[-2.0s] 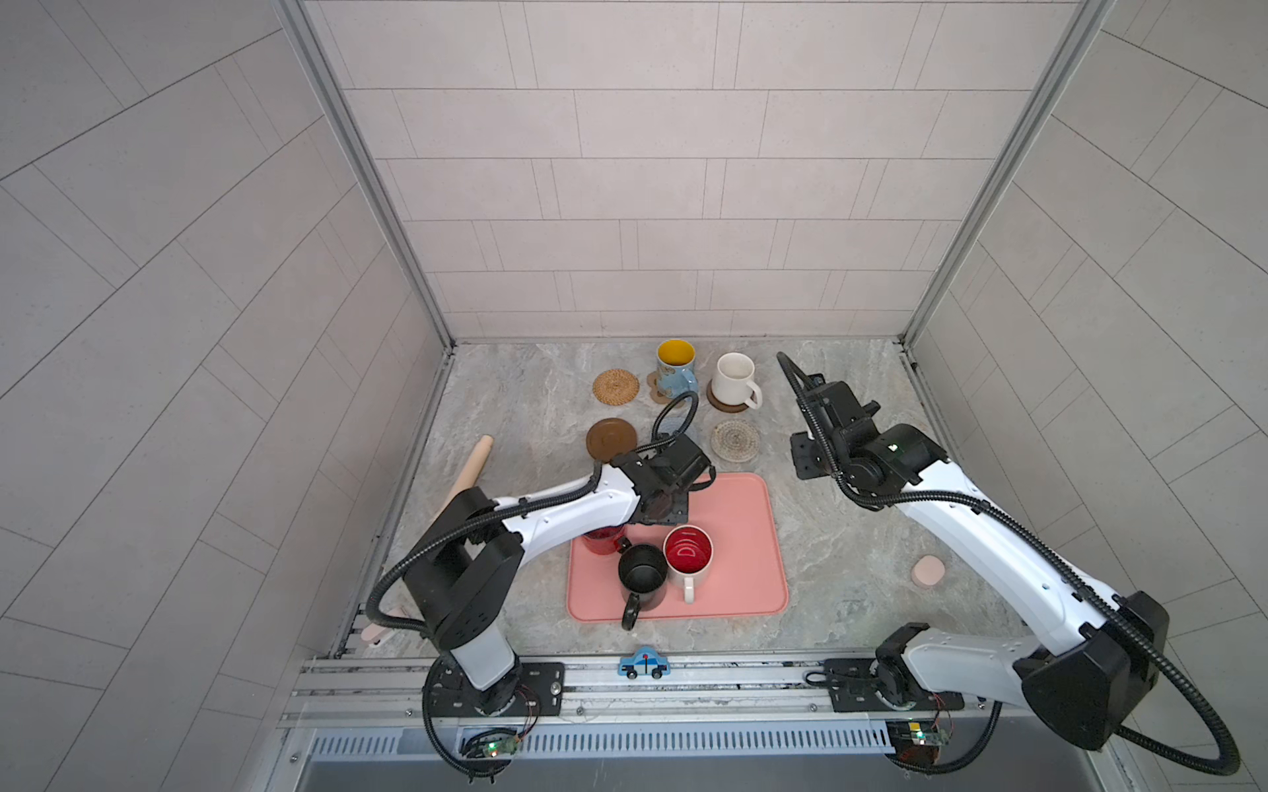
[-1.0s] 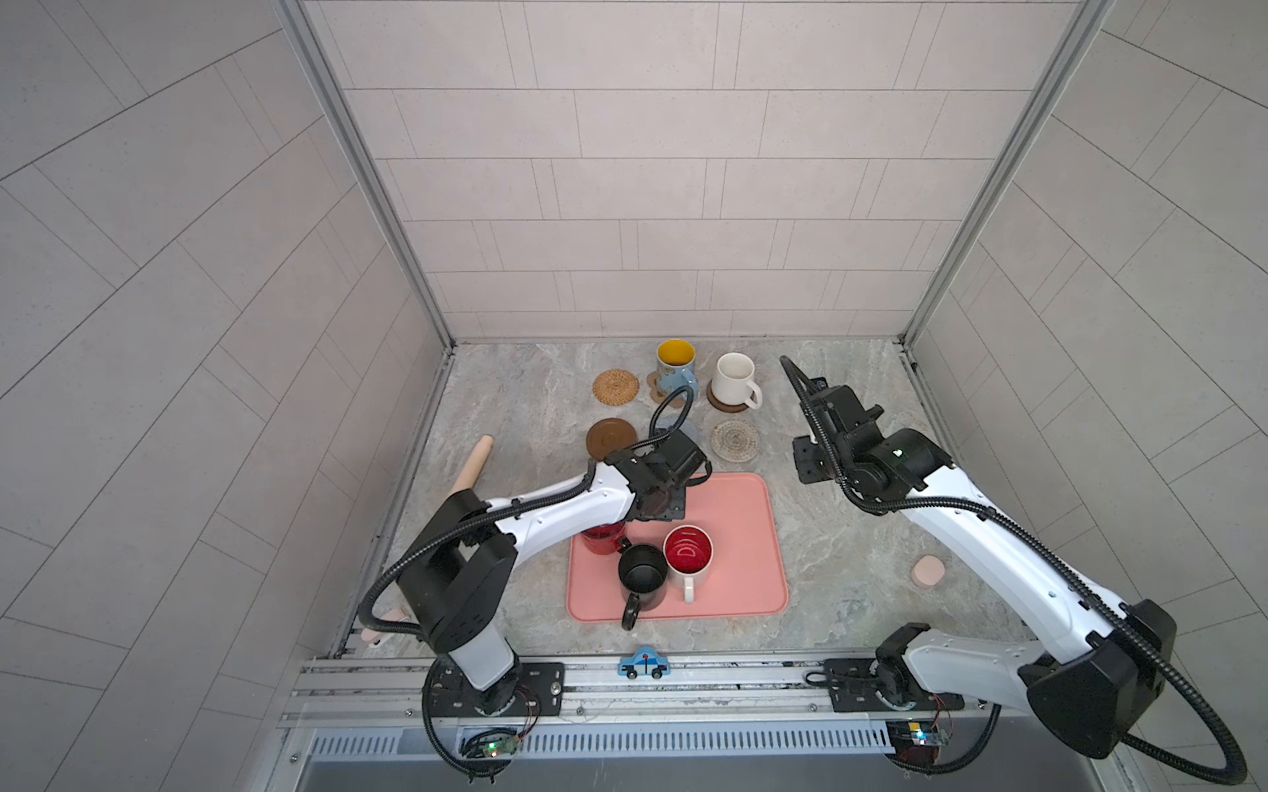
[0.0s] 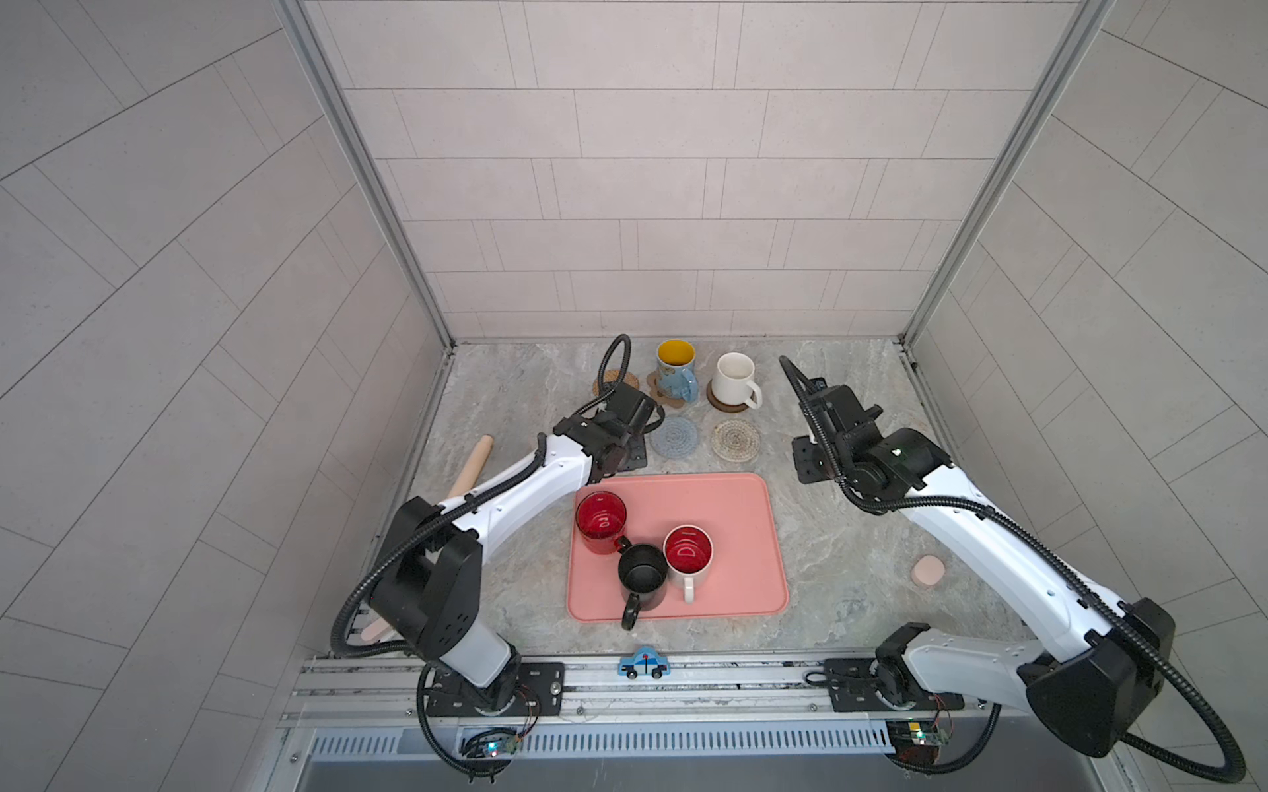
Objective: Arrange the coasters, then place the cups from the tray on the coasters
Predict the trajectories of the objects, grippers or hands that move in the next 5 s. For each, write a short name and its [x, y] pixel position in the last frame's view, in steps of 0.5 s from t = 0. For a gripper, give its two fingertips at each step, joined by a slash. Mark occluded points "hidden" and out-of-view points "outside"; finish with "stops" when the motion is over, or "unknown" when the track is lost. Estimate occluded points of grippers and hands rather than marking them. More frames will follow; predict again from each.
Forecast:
left gripper: [622, 445]/[634, 451] [618, 407]/[630, 413] [619, 384]/[630, 390] [617, 377]/[629, 383] [618, 379]/[630, 385] [618, 382]/[630, 388] [618, 382]/[631, 389] [616, 380]/[635, 390] [614, 380]/[636, 390] [607, 377]/[631, 387] [594, 386]/[616, 398]

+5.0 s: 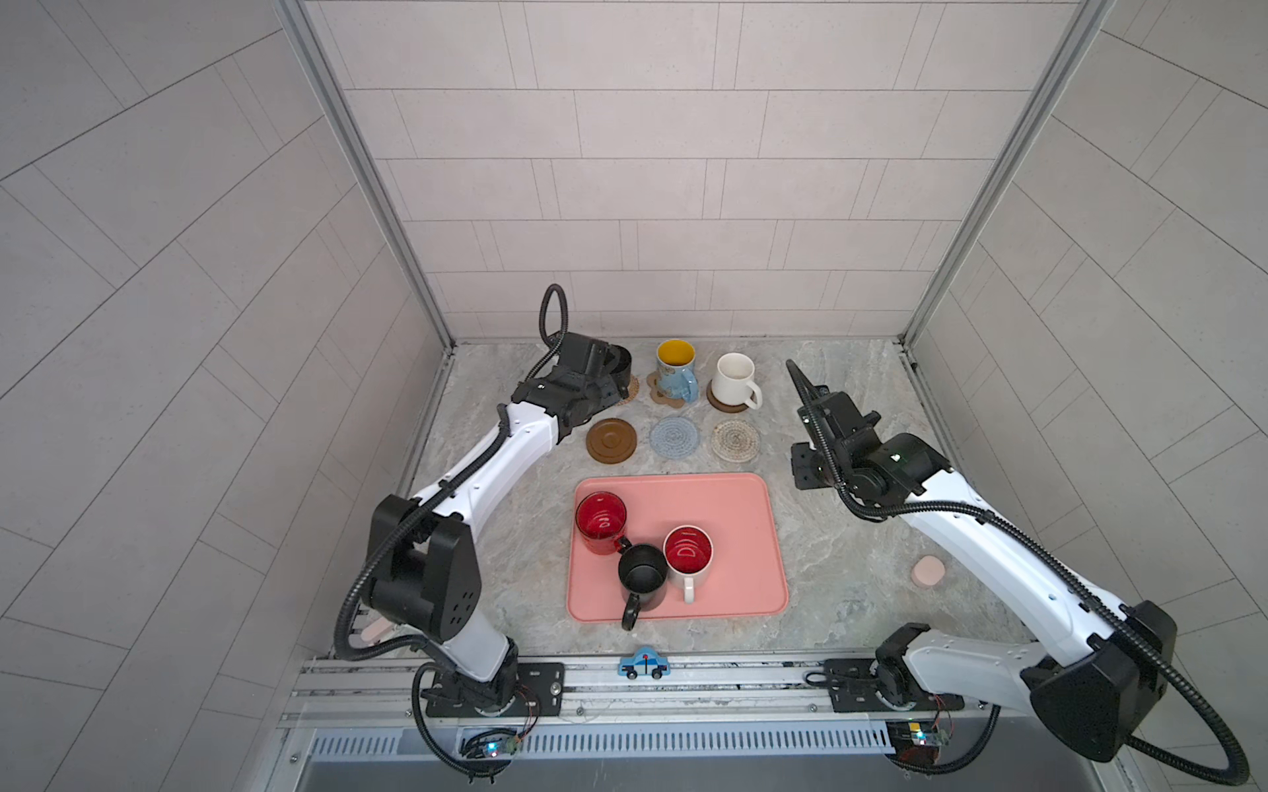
left gripper: [596, 384]/[618, 396] [559, 418]/[580, 430] [549, 438]/[571, 450] [544, 447]/[566, 459] [541, 452]/[562, 464] [539, 456]/[561, 468] stops
right gripper: [810, 469]/[826, 449] [763, 501]/[775, 479] [715, 546]/[724, 523] [691, 564]/[698, 540] [674, 574]/[680, 550] [663, 582]/[669, 559] [663, 583]/[669, 560] [670, 577]/[676, 558] [673, 571]/[679, 560] [676, 568]/[682, 559] [683, 564]/[689, 554]

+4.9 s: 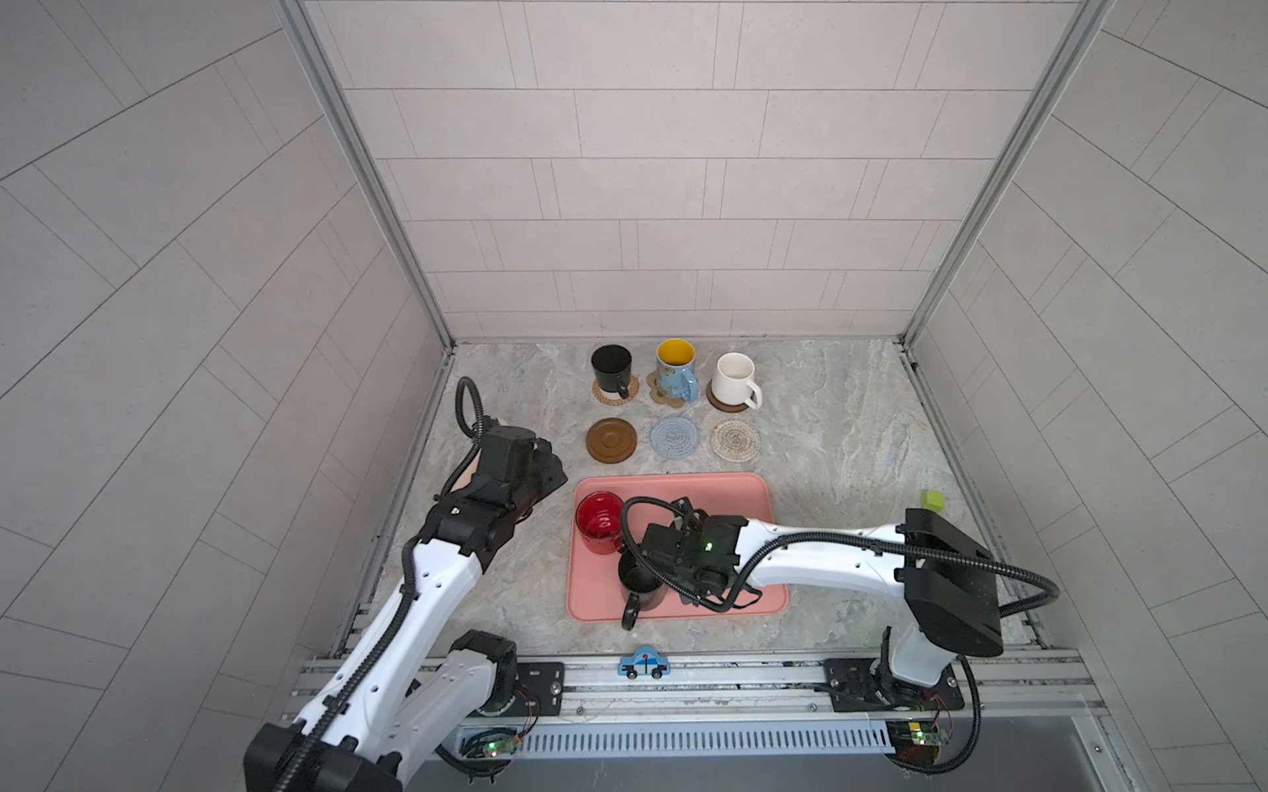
right gripper: [680, 566]/[685, 556] [703, 547]/[709, 538] [727, 503]/[735, 495] [743, 454]/[751, 446] [746, 431]/[753, 423] [743, 425]/[751, 417] [743, 425]/[751, 417] [743, 428]/[751, 420] [745, 430]/[754, 421] [747, 433]/[761, 418] [765, 426]/[779, 410]

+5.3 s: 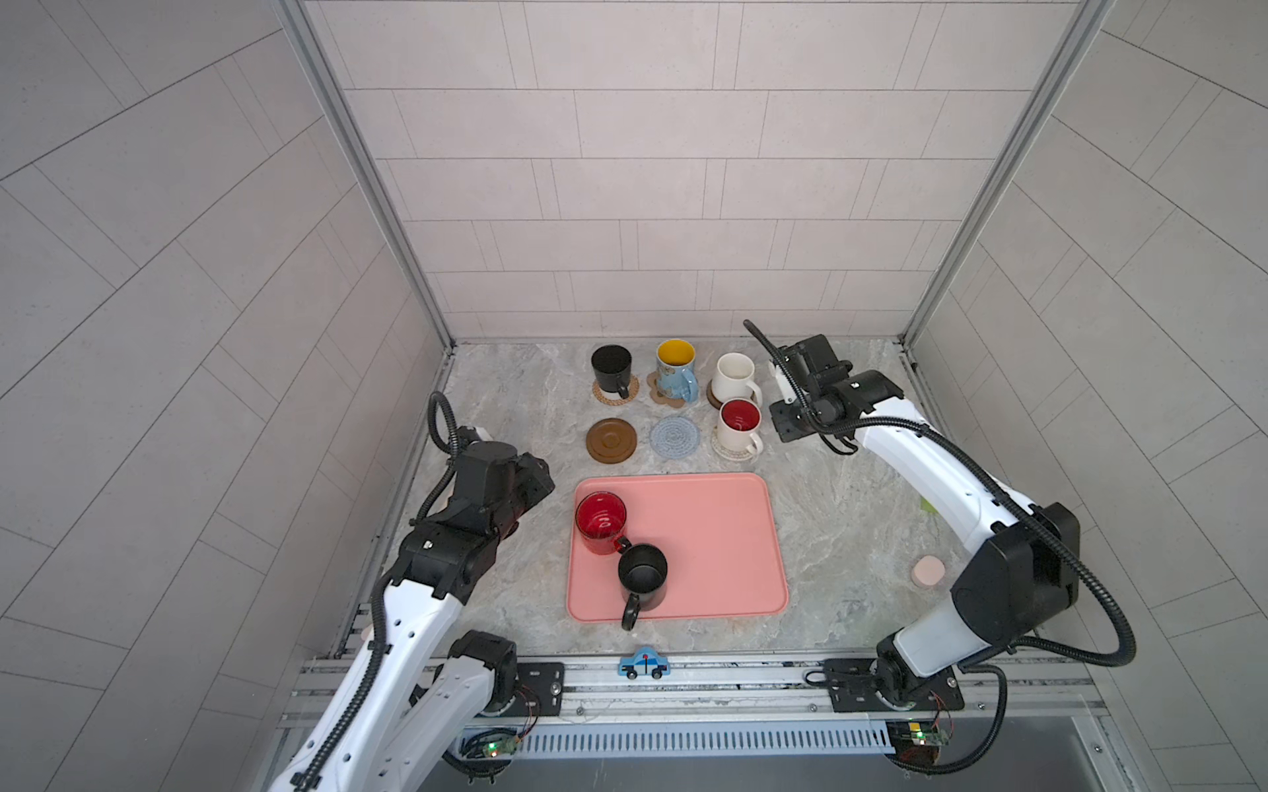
large black mug: [642, 580] [642, 580] [642, 580] [642, 580] [642, 580] hidden hidden hidden hidden [664, 554] [664, 554]
left gripper: [525, 477]/[547, 489] [525, 477]/[547, 489] [524, 477]/[546, 489] [518, 481]/[540, 493] [504, 496]/[526, 508] stops
right gripper: [783, 422]/[798, 404] [804, 436]/[820, 416] [745, 489]/[757, 467] [663, 555]/[670, 531] [625, 590]/[628, 566] [608, 598]/[612, 574] [612, 595]/[616, 576] [632, 583]/[636, 572] [653, 573]/[658, 562] [666, 566]/[672, 556] [666, 568]/[672, 558]

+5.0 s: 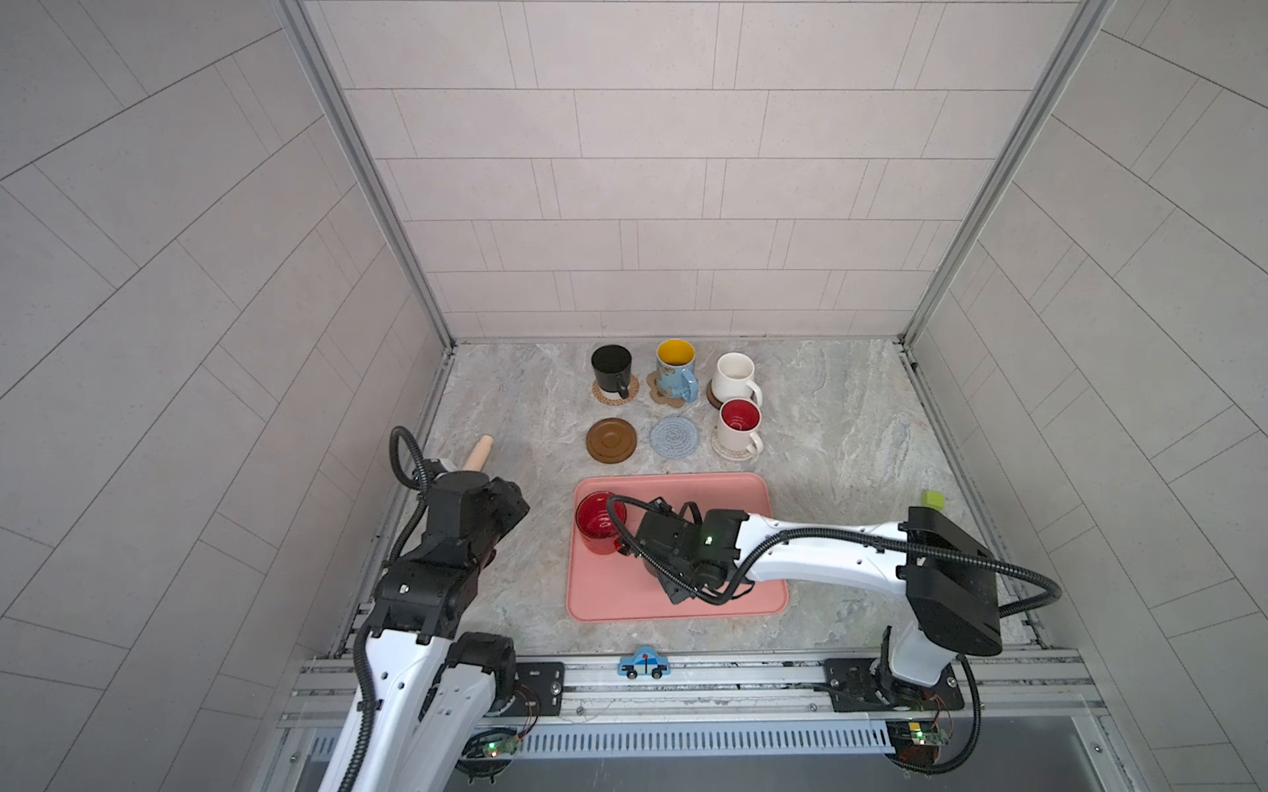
large black mug: [664, 554] [669, 549] [684, 526] [694, 483] [682, 445] [674, 430] stops
right gripper: [666, 568]/[672, 558] [674, 565]/[680, 555] [691, 541]/[699, 532] [705, 493]/[713, 485] [693, 449]/[701, 442] [684, 432]/[691, 424] stops

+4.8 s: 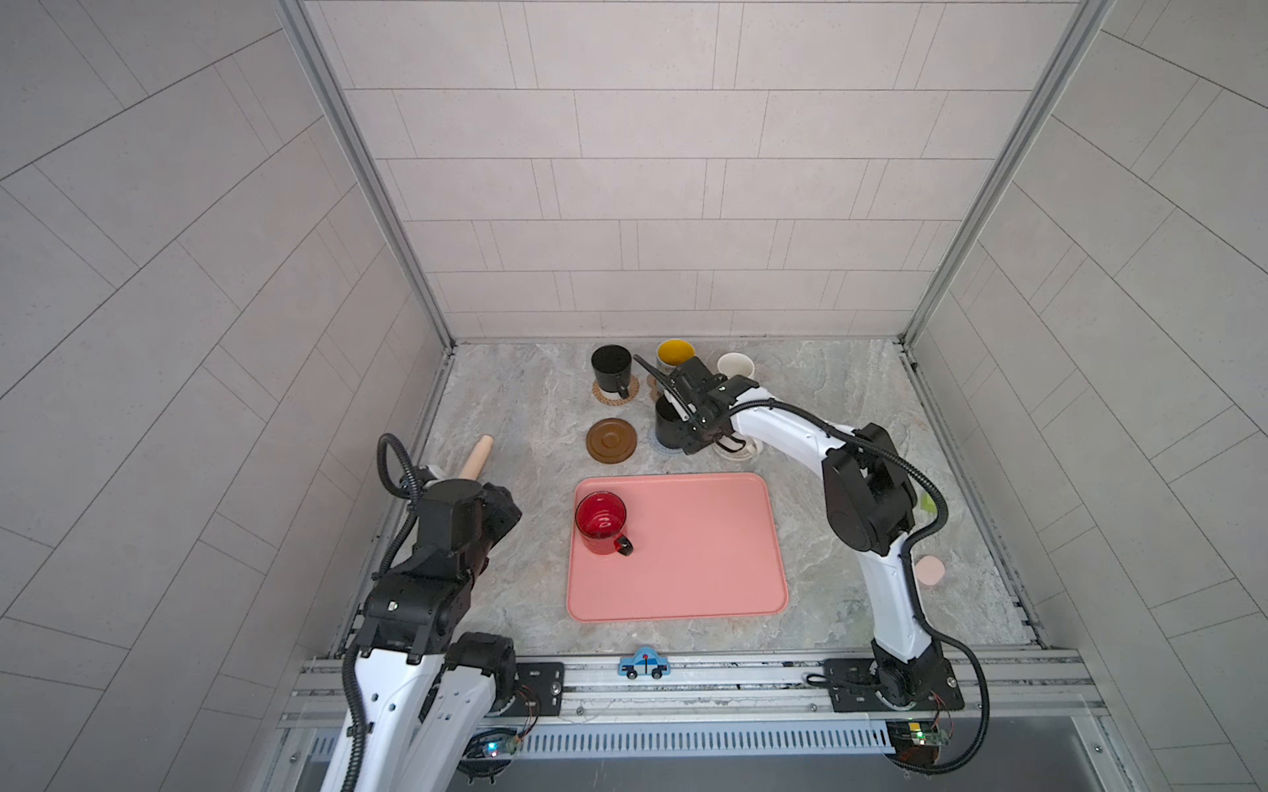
left gripper: [493, 507]/[515, 519] [493, 507]/[515, 519] [493, 507]/[515, 519] [493, 507]/[515, 519] [493, 507]/[515, 519] [493, 507]/[515, 519] [493, 507]/[515, 519] [493, 507]/[515, 519] [493, 507]/[515, 519] [544, 517]/[563, 533] [599, 528]/[614, 549]
right gripper: [688, 426]/[695, 418] [690, 428]/[698, 420] [691, 430]/[699, 422] [691, 430]/[699, 422] [693, 432]/[701, 424] [693, 433]/[702, 423] [692, 435]/[703, 422] [695, 434]/[709, 418] [715, 433]/[729, 415] [741, 449]/[755, 431] [766, 466]/[781, 446]

